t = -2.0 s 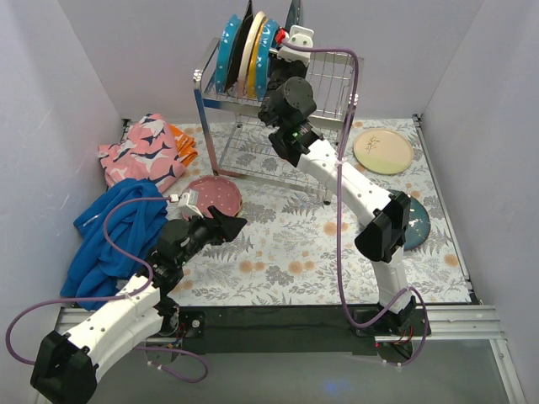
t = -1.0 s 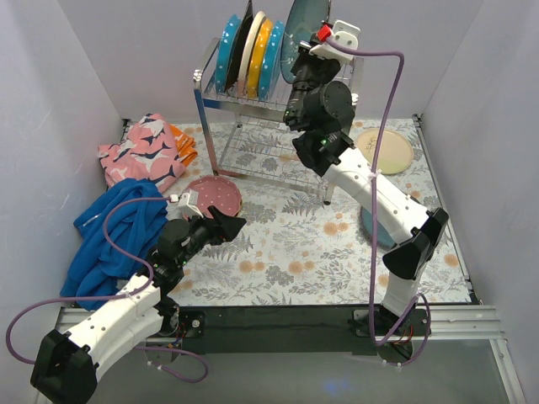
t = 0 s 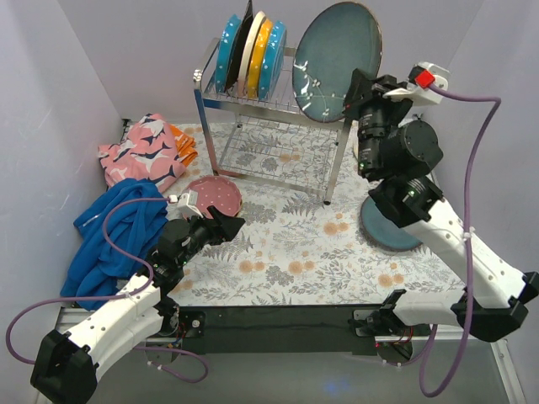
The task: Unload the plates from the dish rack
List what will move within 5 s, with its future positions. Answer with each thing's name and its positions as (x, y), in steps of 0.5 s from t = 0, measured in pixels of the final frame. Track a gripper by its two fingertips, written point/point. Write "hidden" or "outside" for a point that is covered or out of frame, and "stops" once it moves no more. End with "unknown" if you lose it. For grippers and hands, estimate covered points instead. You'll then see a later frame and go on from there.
dark teal plate with white blossoms: (337, 62) (299, 169) (305, 223) (347, 218) (371, 217) (388, 214) (398, 214) (400, 222) stops
robot's right gripper: (357, 69)/(359, 70) (317, 165)/(319, 165) (316, 222)/(317, 222) (364, 219)/(365, 219) (389, 219)/(390, 220) (404, 219)/(405, 220) (413, 221)/(414, 222) (413, 223)/(415, 230) (408, 229)/(412, 246) (412, 225)/(421, 250) (412, 231)/(420, 250)

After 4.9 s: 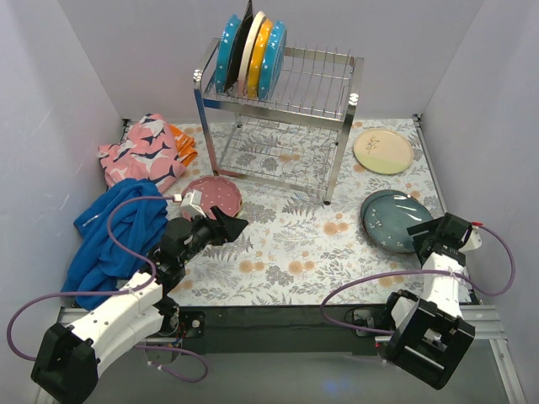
robot's left gripper: (233, 223)/(247, 221) (233, 223)/(247, 221) (232, 222)/(246, 220) (232, 222)/(245, 220) (232, 222)/(245, 220) (234, 214)/(247, 211) (240, 125)/(257, 126) (263, 79)/(281, 82) (263, 77)/(281, 81) (252, 66)/(271, 70) (251, 58)/(269, 64)
robot's right gripper: (412, 233)/(421, 255) (410, 228)/(418, 245) (407, 228)/(414, 244) (404, 224)/(414, 241) (410, 212)/(424, 231) (377, 170)/(395, 179) (347, 176)/(363, 177) (339, 185)/(354, 182) stops

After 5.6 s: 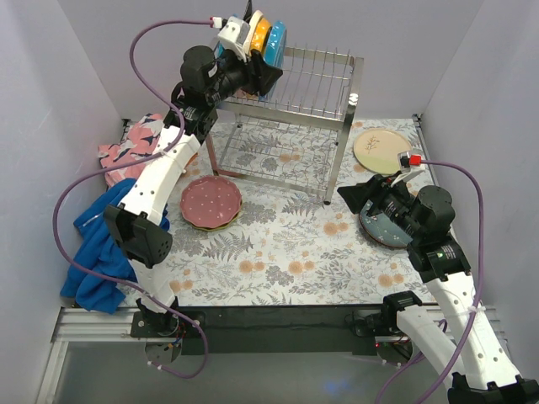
robot's left gripper: (267, 64)/(280, 70) (269, 63)/(281, 68) (269, 59)/(281, 64) (270, 59)/(276, 61) (272, 59)/(277, 60) (273, 57)/(278, 58) (274, 56)/(278, 57) (273, 55)/(279, 57) (252, 46)/(272, 53) (205, 102)/(226, 100) (208, 181)/(225, 176)
robot's right gripper: (338, 187)/(355, 184) (338, 187)/(355, 184) (338, 187)/(355, 184) (337, 187)/(354, 184) (338, 185)/(354, 182) (335, 180)/(352, 178) (336, 156)/(353, 154) (344, 113)/(361, 113) (313, 89)/(333, 91) (266, 77)/(289, 78) (251, 76)/(274, 78)

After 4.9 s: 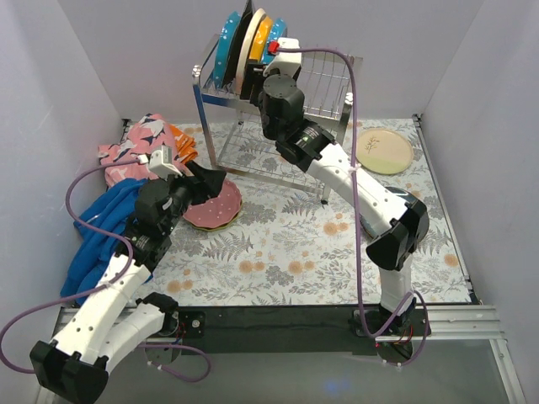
blue polka-dot plate: (271, 57) (271, 57) (271, 57) (272, 57) (274, 56) (277, 51) (284, 50) (292, 53) (295, 56) stops
metal dish rack: (277, 115) (277, 115) (277, 115) (277, 115) (277, 115) (280, 110) (281, 109) (285, 111) (289, 115) stops
robot's left gripper: (206, 176)/(224, 170) (213, 185)/(227, 177) (192, 145)/(210, 136) (197, 128)/(217, 127) (201, 124)/(222, 125) (206, 119)/(223, 122) (208, 118)/(210, 119) (211, 120)/(213, 121) (212, 120)/(221, 123) (214, 116)/(226, 120) (226, 120)/(238, 124)
robot's right gripper: (249, 73)/(274, 75) (251, 70)/(272, 72) (253, 73)/(273, 76) (258, 79)/(281, 84) (261, 77)/(278, 80) (264, 71)/(280, 74) (270, 70)/(279, 71) (274, 74)/(283, 75) (280, 79)/(289, 80) stops

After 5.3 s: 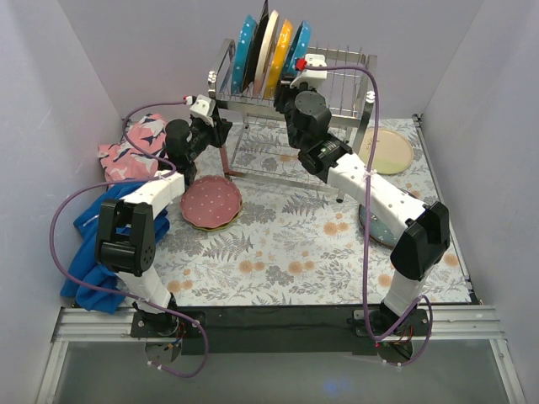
robot's right gripper: (281, 80)/(290, 81) (279, 69)/(289, 70) (281, 70)/(290, 70) (283, 72)/(292, 73) (283, 72)/(296, 74) (283, 72)/(297, 75) (282, 71)/(291, 72) (282, 63)/(291, 63) stops

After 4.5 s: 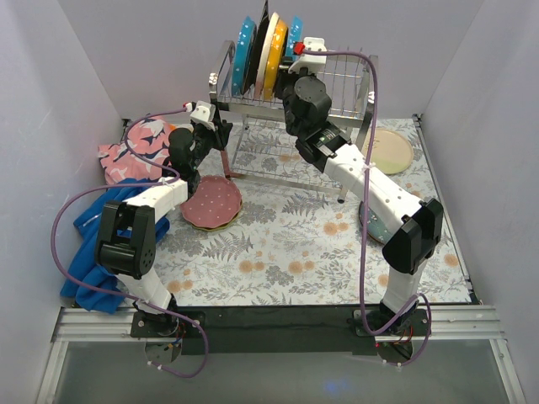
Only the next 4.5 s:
blue polka-dot plate: (292, 54) (294, 55) (297, 53) (299, 51) (308, 52) (317, 54) (321, 55) (322, 54) (325, 55) (322, 65)
robot's left gripper: (226, 122)/(232, 124) (227, 122)/(232, 124) (226, 122)/(232, 124) (227, 122)/(232, 124) (227, 122)/(232, 124) (227, 122)/(232, 124) (227, 122)/(232, 124) (224, 126)/(240, 130) (219, 127)/(239, 131) (202, 126)/(221, 124)
robot's right gripper: (283, 64)/(292, 64) (284, 63)/(293, 64) (291, 46)/(301, 47) (304, 52)/(313, 53) (316, 51)/(324, 53) (330, 53)/(338, 57) (340, 53)/(346, 57) (340, 52)/(346, 56) (343, 51)/(349, 55) (349, 46)/(355, 50)

